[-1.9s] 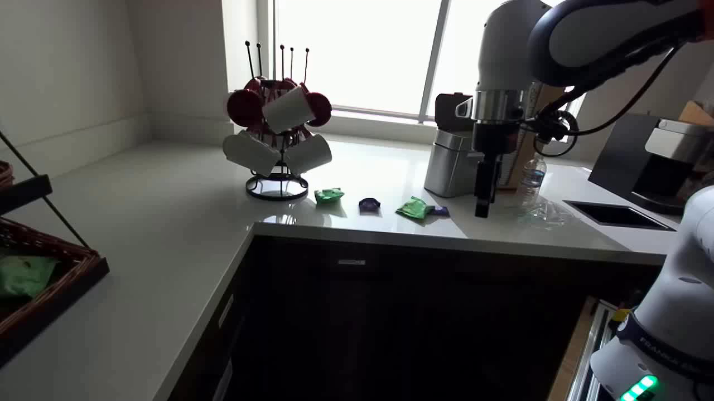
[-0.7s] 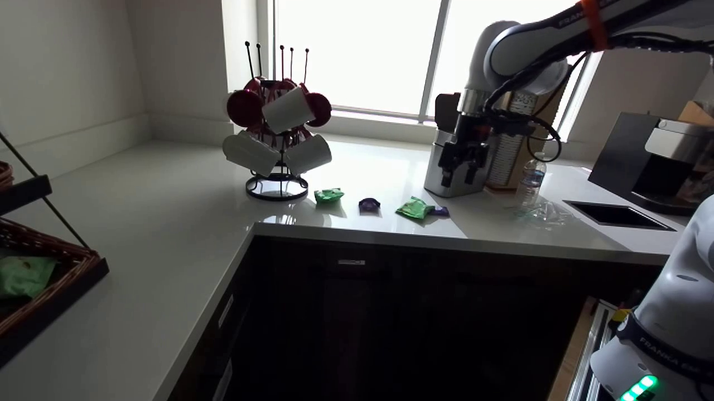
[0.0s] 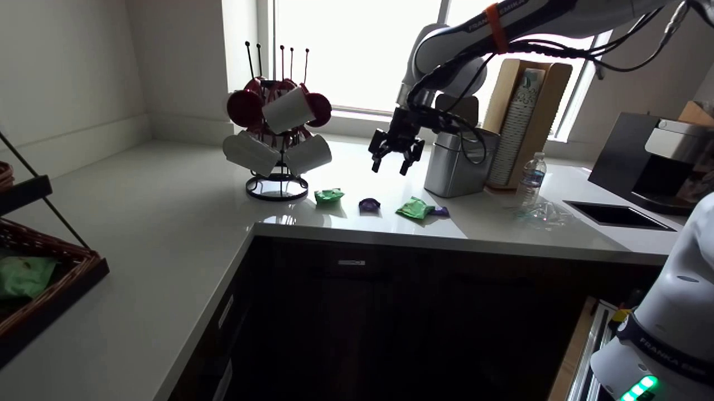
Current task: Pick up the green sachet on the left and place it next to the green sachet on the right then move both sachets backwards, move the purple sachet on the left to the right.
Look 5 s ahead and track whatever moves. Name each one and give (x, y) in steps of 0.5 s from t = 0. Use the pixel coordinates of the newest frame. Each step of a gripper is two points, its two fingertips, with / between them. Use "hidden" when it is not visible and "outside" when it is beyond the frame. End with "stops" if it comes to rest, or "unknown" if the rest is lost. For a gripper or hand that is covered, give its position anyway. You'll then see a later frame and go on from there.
gripper: (403, 173)/(378, 171) (393, 176)/(367, 173) (384, 170)/(358, 166) (365, 175)/(340, 166) (354, 181)/(330, 172) (352, 184)/(328, 174) (352, 176)/(329, 165) (354, 169)/(332, 156) (356, 175)/(336, 165) (353, 177)/(335, 173) (347, 179)/(333, 180)

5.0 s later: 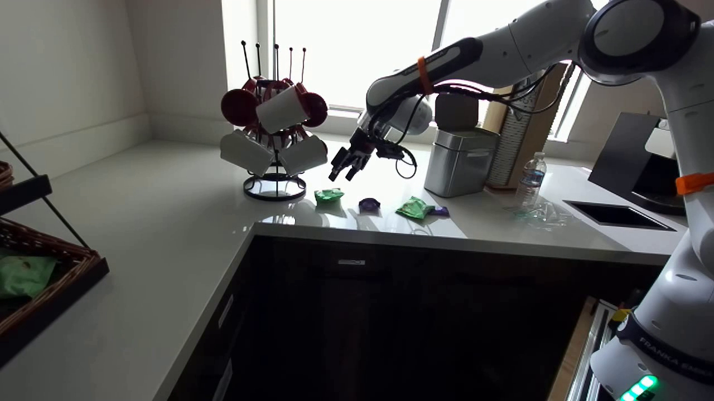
green sachet: (328, 196) (328, 196) (328, 196) (328, 194) (334, 192) (352, 192) (378, 193) (403, 194) (421, 203) (437, 213) (431, 211)
gripper: (347, 179)/(333, 180) (346, 182)/(333, 187) (342, 183)/(331, 192) (338, 190)/(334, 195) (339, 192)/(338, 193) (350, 182)/(348, 183) (373, 175)/(371, 175) (409, 191)/(407, 192) (438, 206)/(436, 207) (448, 211)/(445, 212) (440, 209)/(437, 209)

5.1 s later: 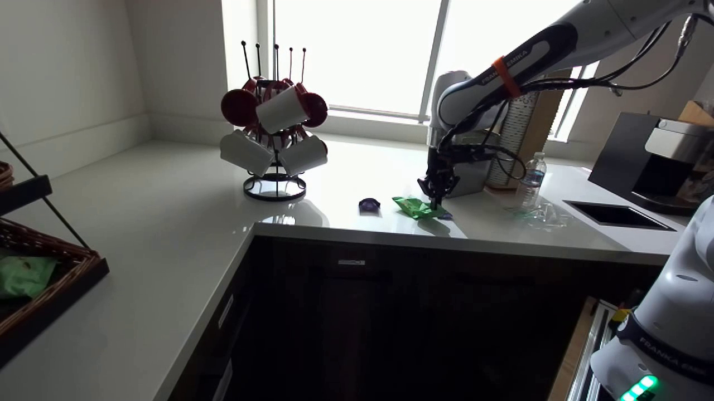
green sachet: (430, 211) (412, 201) (397, 195) (385, 188) (379, 184) stops
green sachet: (413, 207) (401, 199) (390, 193) (380, 188) (375, 185) stops
gripper: (438, 208)/(435, 208) (421, 200)/(418, 200) (407, 191)/(405, 191) (393, 185)/(390, 185) (390, 177)/(378, 177) (383, 172)/(359, 169) (381, 188)/(359, 187) (387, 195)/(366, 196) (385, 196)/(364, 199) (374, 200)/(363, 202) (368, 201)/(367, 201)

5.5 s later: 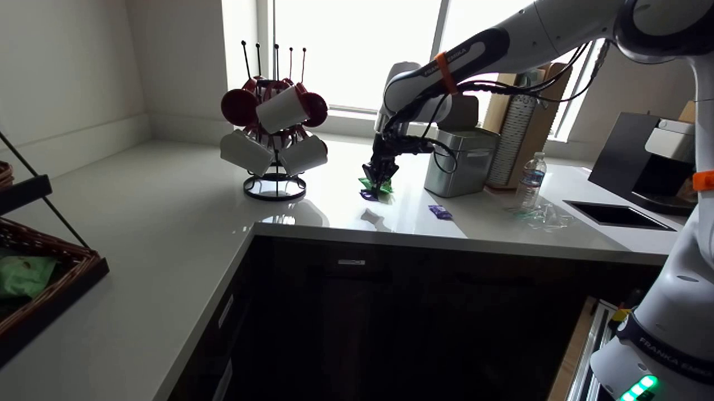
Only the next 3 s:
purple sachet: (369, 195) (409, 196) (442, 204) (459, 219) stops
gripper: (375, 193)/(375, 194) (414, 194)/(414, 194) (448, 202)/(448, 202) (466, 209)/(461, 209) (469, 197)/(449, 197) (458, 179)/(434, 177) (451, 169)/(430, 167)

